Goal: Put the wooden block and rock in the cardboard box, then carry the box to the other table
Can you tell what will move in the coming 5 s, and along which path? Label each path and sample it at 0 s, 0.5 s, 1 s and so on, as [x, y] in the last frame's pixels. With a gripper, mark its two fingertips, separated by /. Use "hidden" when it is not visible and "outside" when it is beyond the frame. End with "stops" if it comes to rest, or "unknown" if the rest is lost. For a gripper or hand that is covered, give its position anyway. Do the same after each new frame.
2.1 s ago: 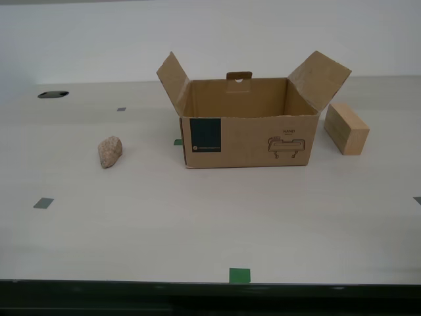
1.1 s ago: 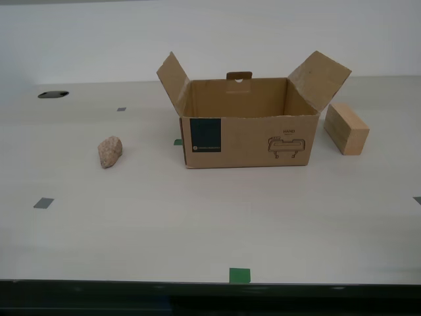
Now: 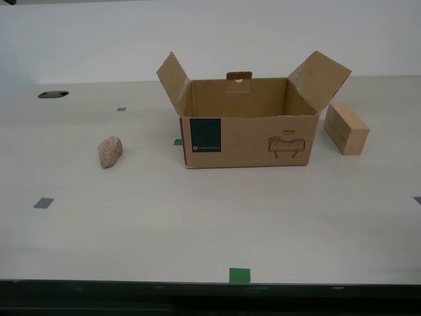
left gripper: [14, 3]/[66, 0] [16, 14]/[68, 0] [16, 14]/[68, 0] [17, 13]/[69, 0] [17, 12]/[69, 0] [13, 11]/[65, 0] [6, 11]/[59, 1] [7, 27]/[60, 15] [15, 58]/[66, 47] stops
right gripper: outside outside outside outside outside outside outside [365, 33]/[411, 39] [353, 51]/[395, 55] [349, 61]/[389, 66] [344, 71]/[383, 77]

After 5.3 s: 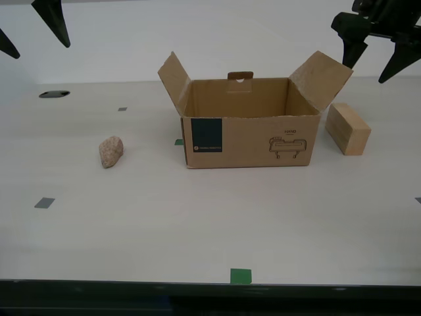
open cardboard box: [250, 118] [250, 118] [250, 118] [250, 118] [250, 118] [250, 118] [250, 118] [249, 118] [247, 118] [246, 117] [241, 117]
left gripper: [18, 57]/[69, 47] [26, 67]/[75, 57] [34, 76]/[81, 66] [41, 85]/[87, 76] [55, 106]/[98, 99] [63, 131]/[104, 125] [65, 146]/[106, 140] [74, 147]/[114, 142] [86, 144]/[124, 139] [91, 140]/[129, 136] [92, 137]/[130, 133]
right gripper: [342, 76]/[380, 82] [345, 75]/[383, 81] [348, 74]/[385, 81] [351, 72]/[387, 80] [347, 71]/[383, 80] [345, 86]/[380, 94] [342, 94]/[376, 102] [341, 100]/[374, 107] [339, 104]/[372, 110] [338, 102]/[370, 108] [334, 104]/[365, 111]

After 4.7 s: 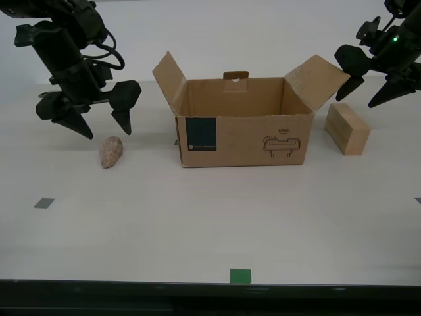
open cardboard box: [245, 117] [238, 118] [236, 118] [236, 118] [236, 118] [234, 119] [234, 118] [234, 118] [234, 118] [233, 118] [231, 118]
left gripper: [92, 138]/[130, 134] [93, 136]/[130, 132] [91, 139]/[129, 136] [91, 145]/[128, 142] [91, 147]/[128, 143] [92, 145]/[129, 141] [91, 144]/[129, 140] [86, 147]/[125, 145] [86, 153]/[124, 151] [88, 149]/[126, 147] [87, 147]/[125, 145]
right gripper: [337, 101]/[369, 107] [331, 105]/[362, 114] [334, 110]/[366, 117] [335, 111]/[368, 118] [336, 113]/[369, 120] [338, 120]/[371, 127] [339, 120]/[374, 126] [339, 119]/[374, 126] [339, 118]/[373, 124] [338, 118]/[371, 124] [336, 119]/[369, 125]

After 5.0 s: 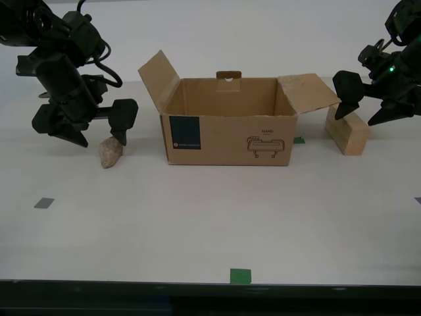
left gripper: [87, 147]/[125, 145] [84, 151]/[123, 149] [86, 151]/[124, 149] [87, 149]/[125, 147] [86, 155]/[124, 153] [87, 152]/[125, 151] [92, 150]/[129, 149] [95, 151]/[130, 151] [98, 151]/[127, 151] stops

